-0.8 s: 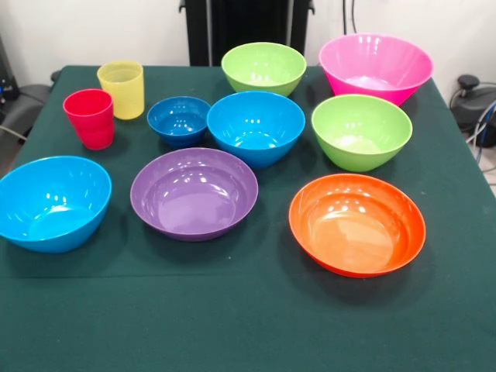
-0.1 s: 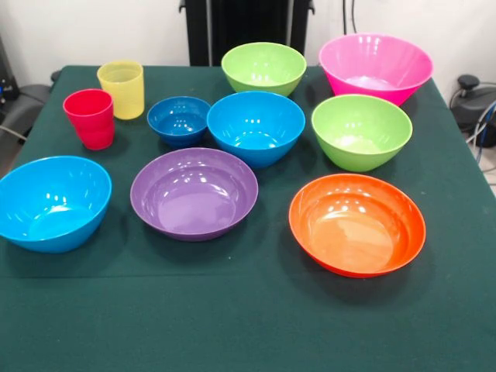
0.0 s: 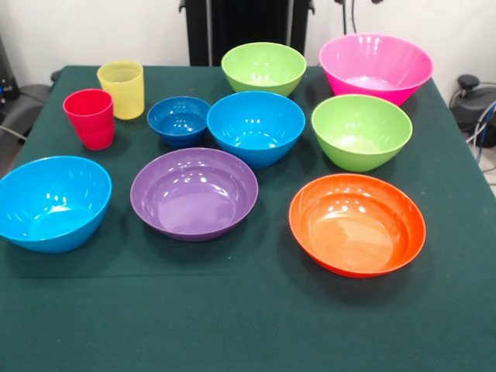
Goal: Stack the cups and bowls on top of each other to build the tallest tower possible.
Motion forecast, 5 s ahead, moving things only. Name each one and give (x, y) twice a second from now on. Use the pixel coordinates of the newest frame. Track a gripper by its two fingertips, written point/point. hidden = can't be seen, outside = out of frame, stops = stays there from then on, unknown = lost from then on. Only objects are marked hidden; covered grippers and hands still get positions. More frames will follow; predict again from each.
gripper: outside/(349, 0) (370, 28)/(343, 29) (363, 45)/(337, 45) (350, 45)/(325, 45) (334, 39)/(309, 37) (333, 36)/(308, 34) (331, 38)/(305, 36) (327, 46)/(303, 45) (325, 54)/(301, 52) (323, 55)/(299, 53) (315, 52)/(291, 49)

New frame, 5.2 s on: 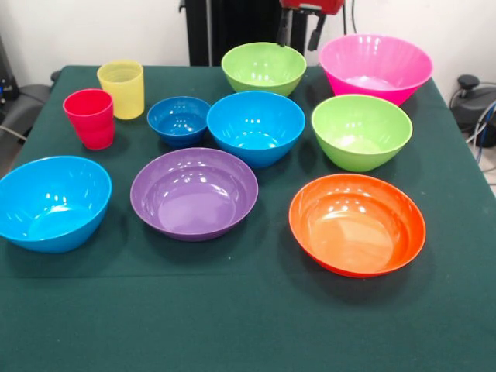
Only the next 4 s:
gripper: (311, 49)/(288, 45) (309, 49)/(286, 43) (304, 53)/(284, 44) (308, 56)/(289, 46) (313, 56)/(294, 47) (312, 55)/(293, 45) (309, 54)/(290, 44) (302, 53)/(284, 42) (298, 53)/(280, 42)

